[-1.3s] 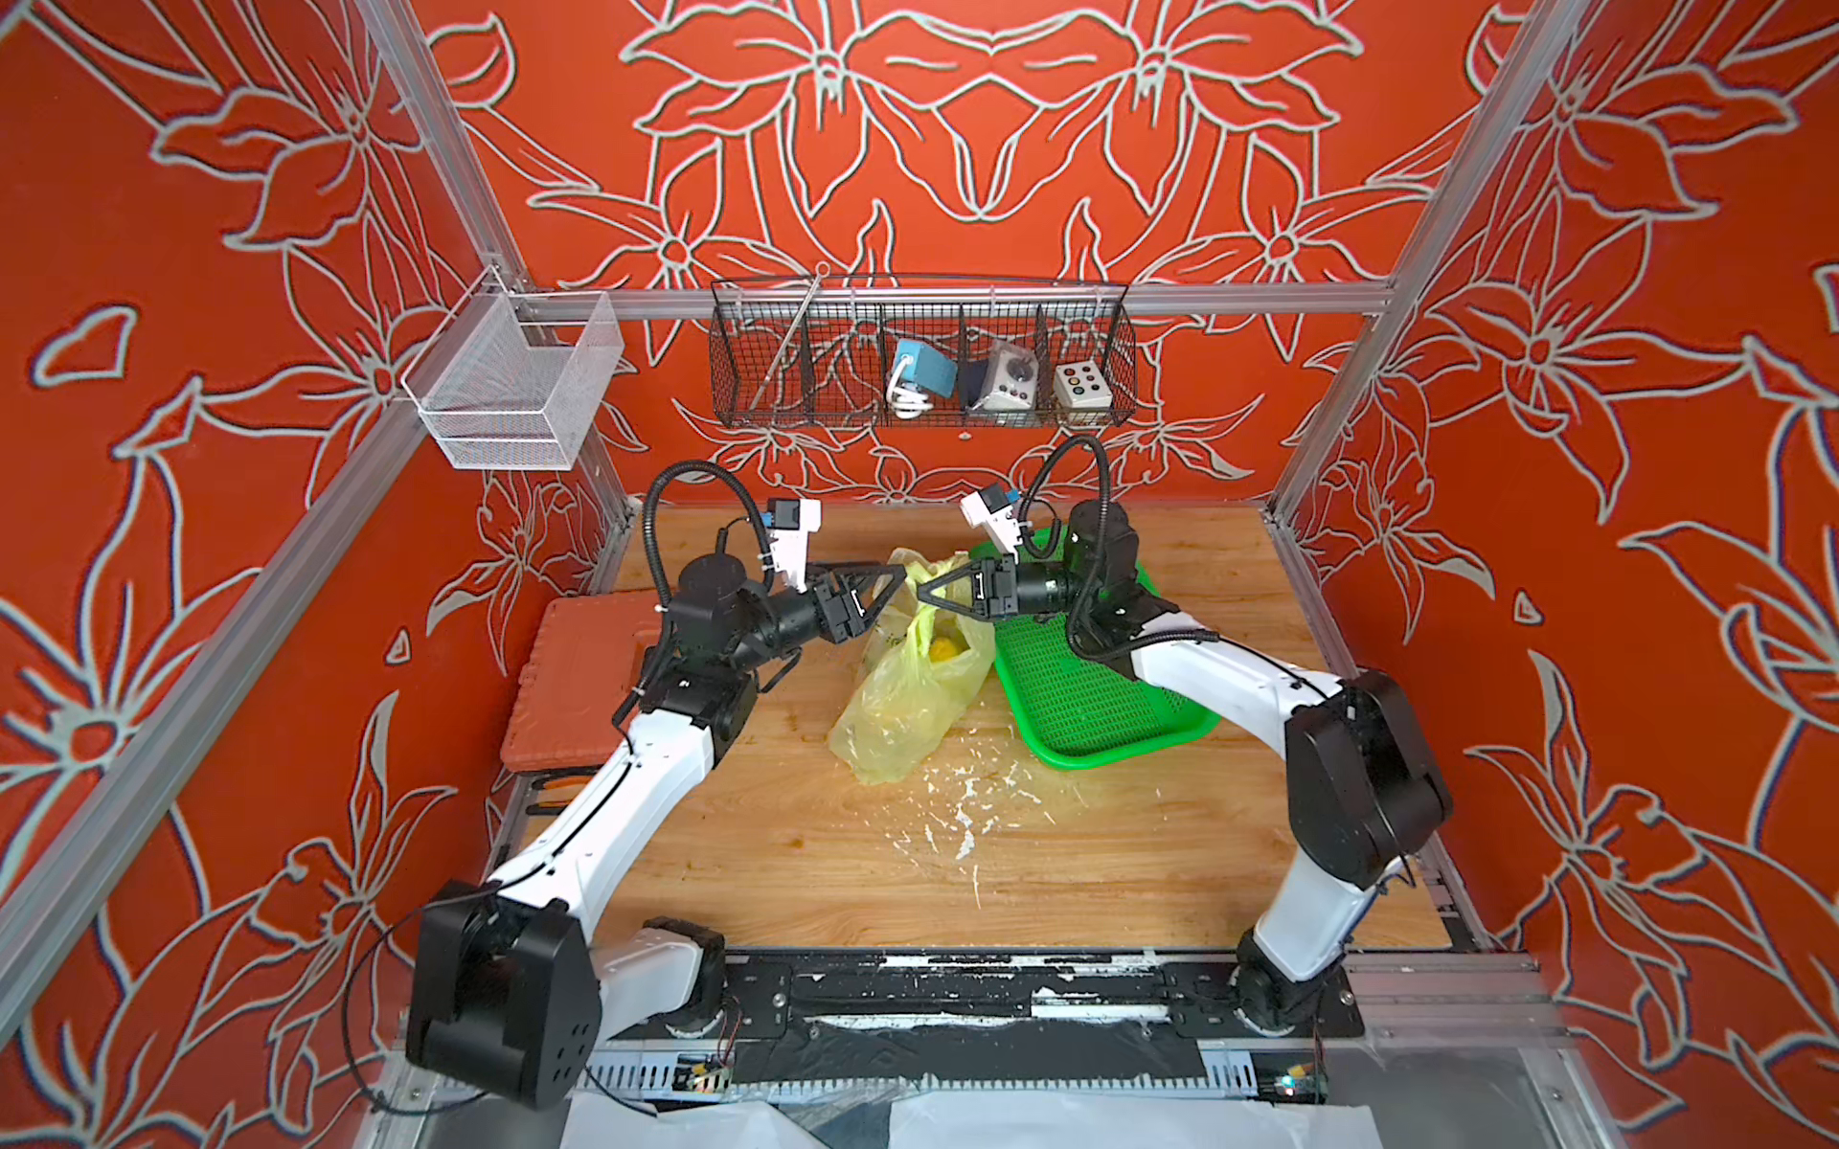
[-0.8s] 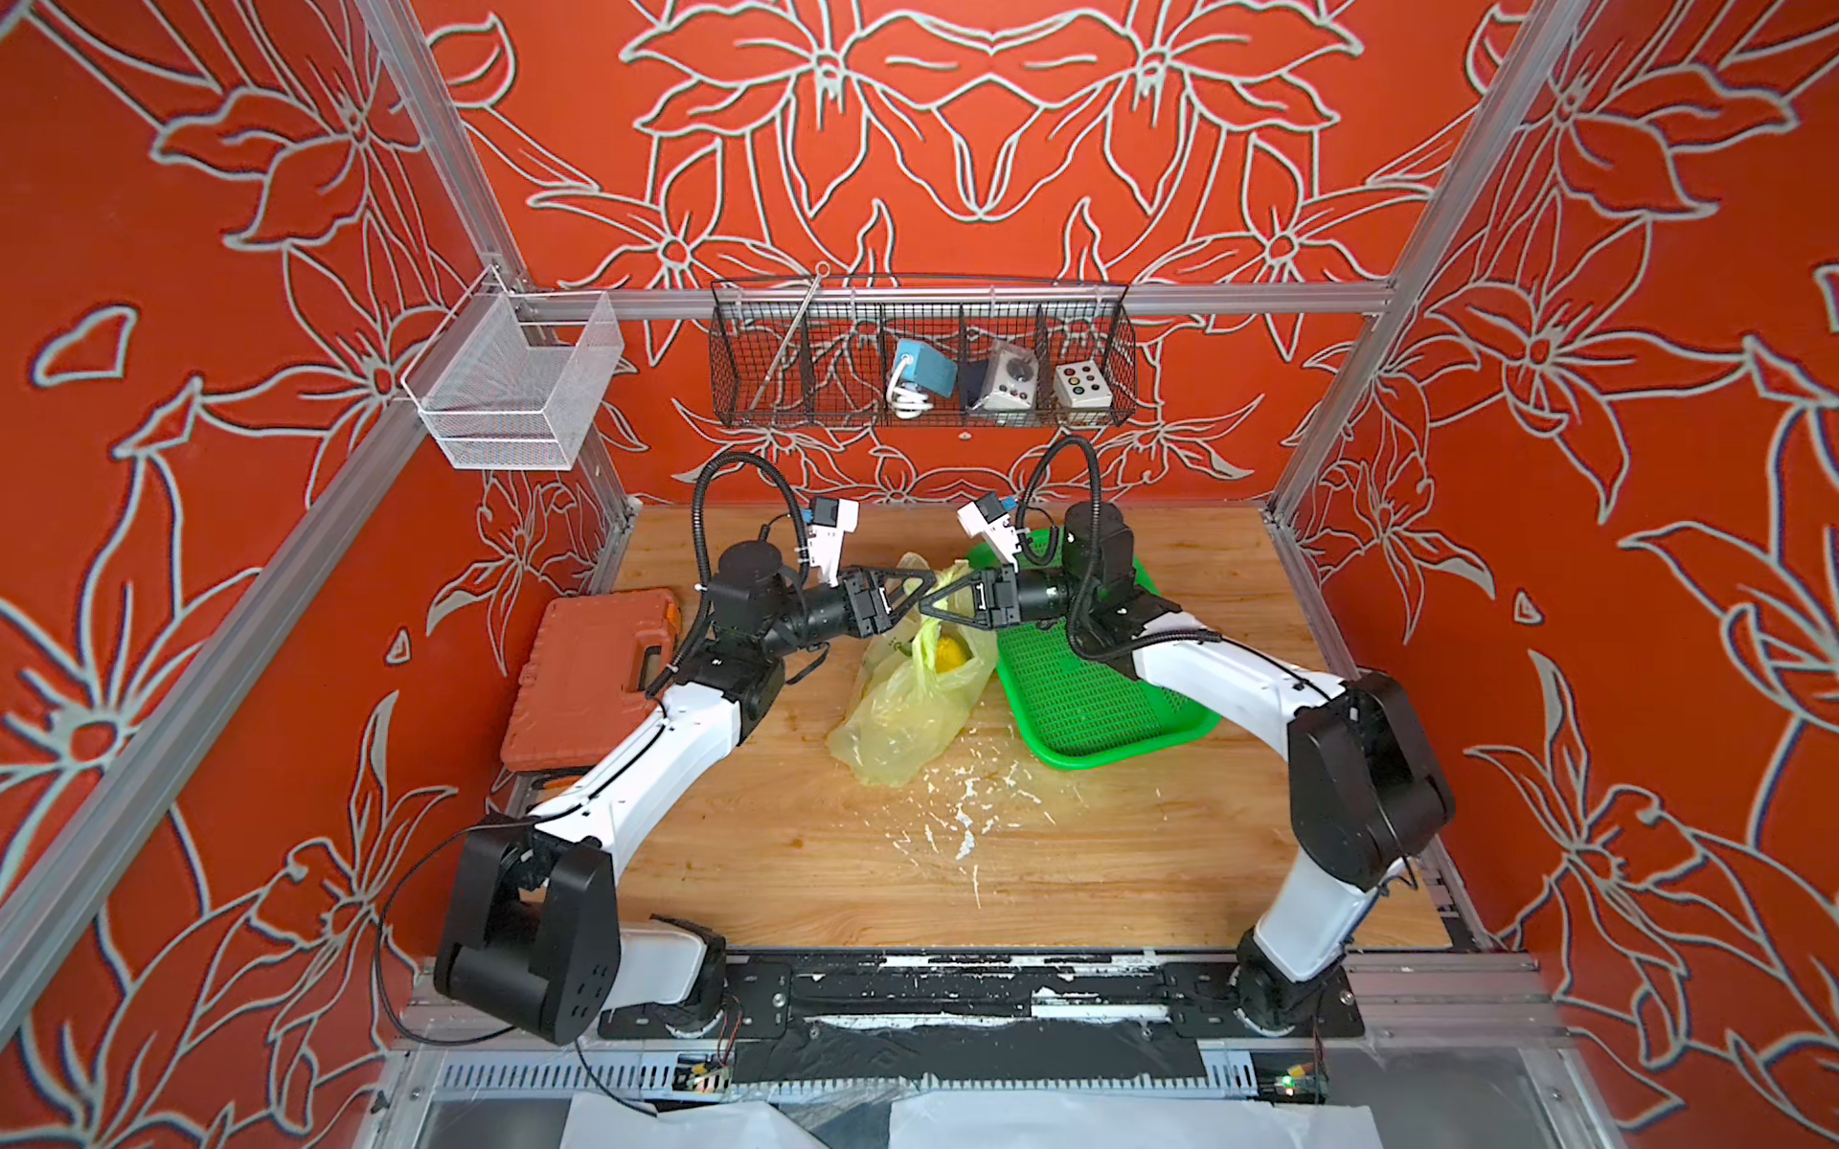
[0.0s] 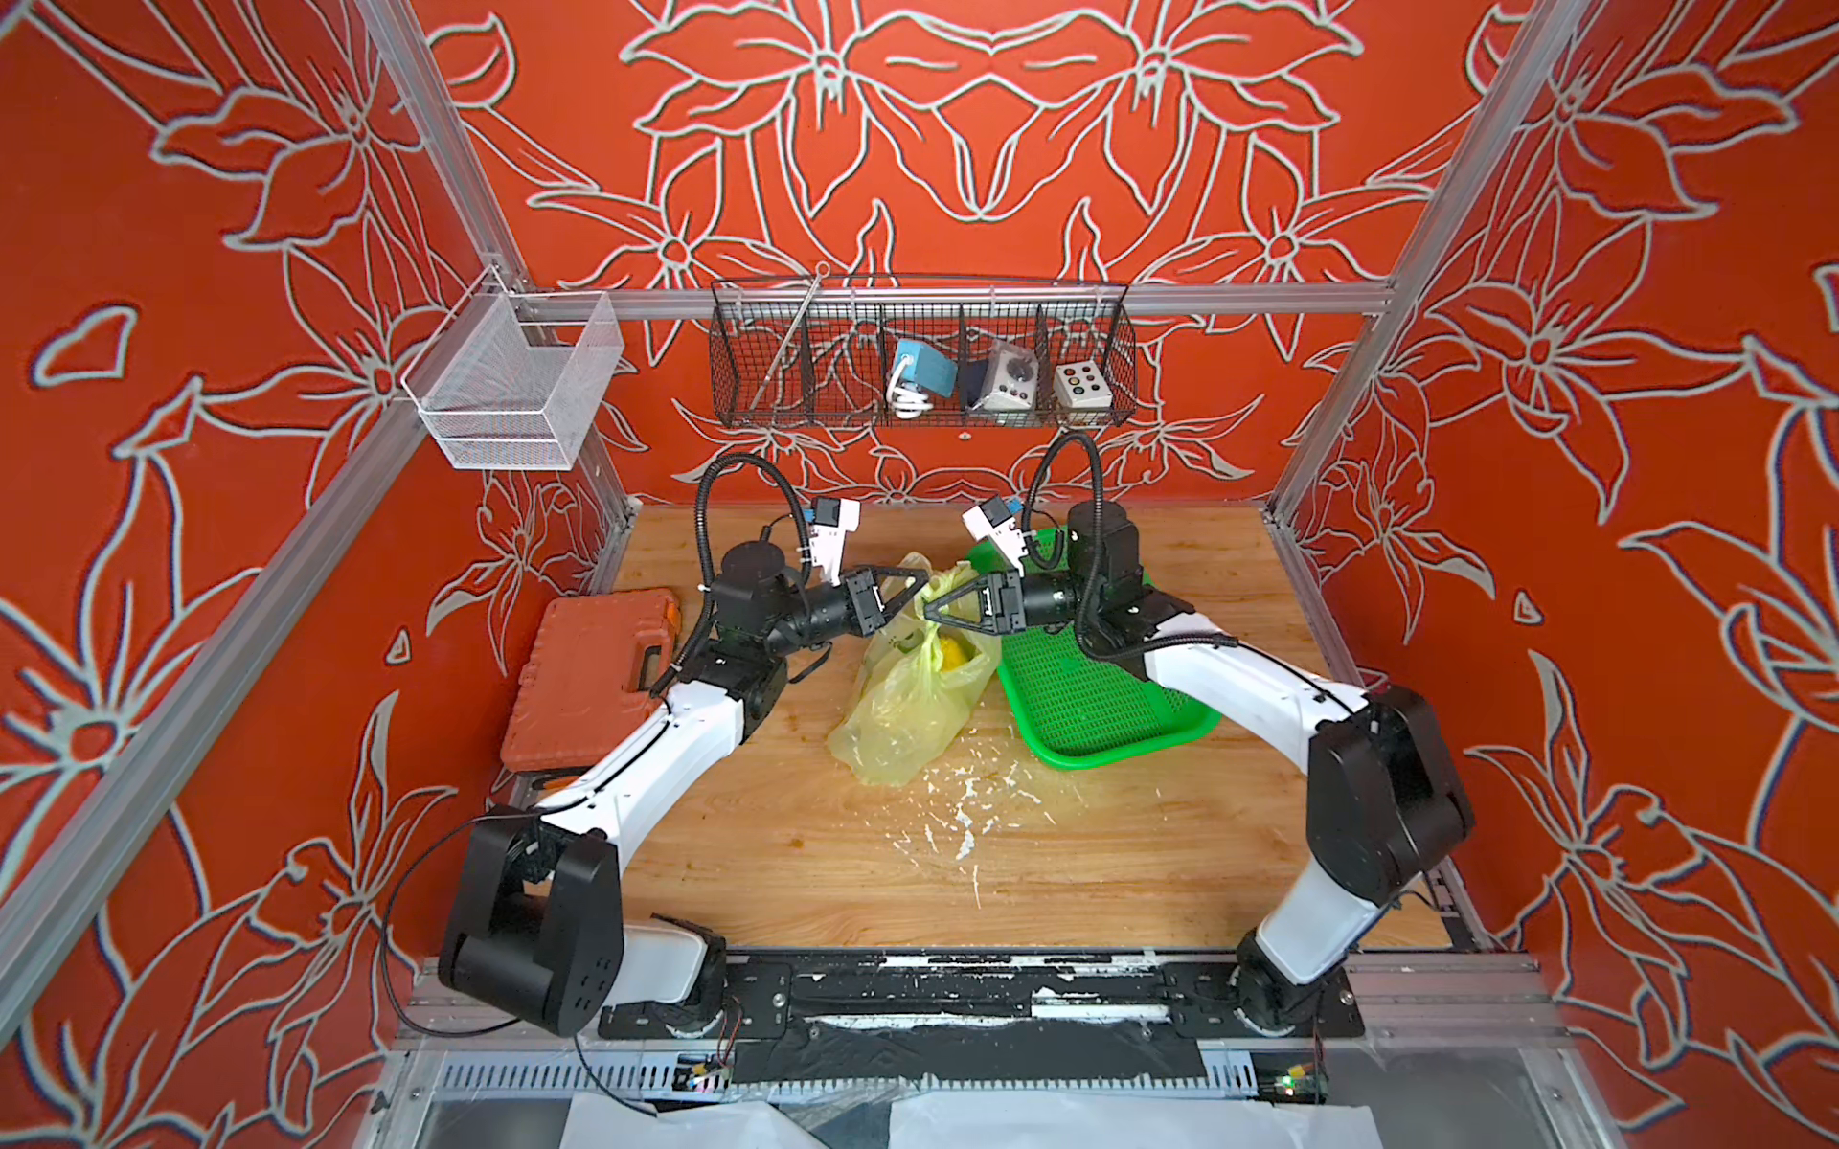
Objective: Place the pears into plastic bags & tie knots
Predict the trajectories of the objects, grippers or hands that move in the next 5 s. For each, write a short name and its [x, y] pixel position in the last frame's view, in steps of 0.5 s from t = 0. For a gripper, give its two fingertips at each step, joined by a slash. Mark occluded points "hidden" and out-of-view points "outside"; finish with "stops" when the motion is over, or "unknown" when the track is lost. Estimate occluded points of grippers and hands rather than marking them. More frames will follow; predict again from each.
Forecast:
robot's left gripper: [926, 577]/[926, 577] [924, 575]/[925, 575] [924, 575]/[924, 575] [924, 575]/[925, 575] [919, 577]/[920, 577] [873, 579]/[874, 579] [847, 625]/[848, 624] [832, 644]/[834, 644] [812, 664]/[817, 661] [693, 570]/[756, 544] [693, 695]/[760, 685]
robot's right gripper: [926, 611]/[928, 612] [952, 645]/[956, 642] [940, 662]/[946, 659] [930, 652]/[931, 652] [958, 657]/[959, 657] [1008, 661]/[1009, 661] [1039, 663]/[1040, 663] [1062, 654]/[1063, 654] [1066, 659]/[1071, 663] [1158, 531]/[1219, 568] [1216, 648]/[1294, 662]

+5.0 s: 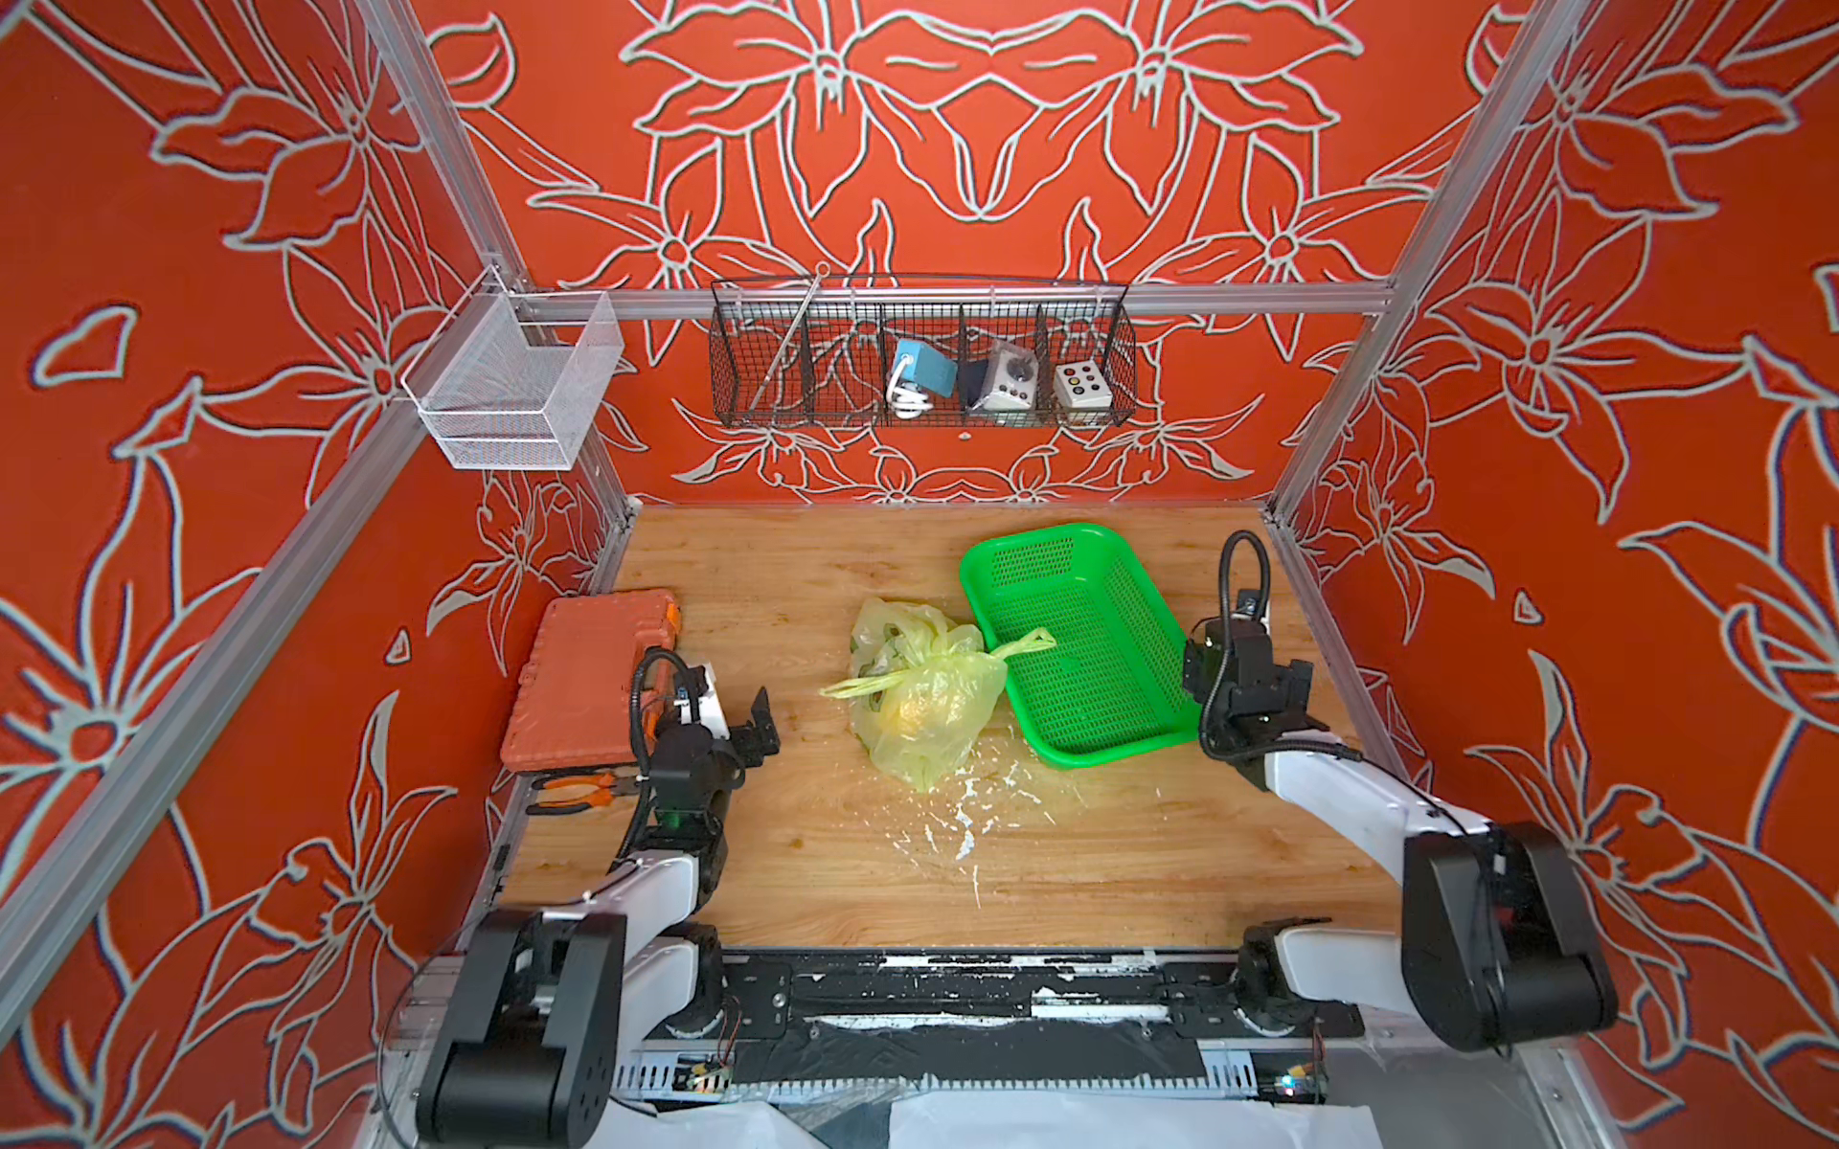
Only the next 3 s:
robot's left gripper: [696, 700]/[763, 691] [728, 687]/[794, 690] stops
robot's right gripper: [1213, 653]/[1289, 665] [1195, 656]/[1268, 663] [1190, 656]/[1263, 661] [1189, 655]/[1262, 661] [1172, 656]/[1243, 654] stops

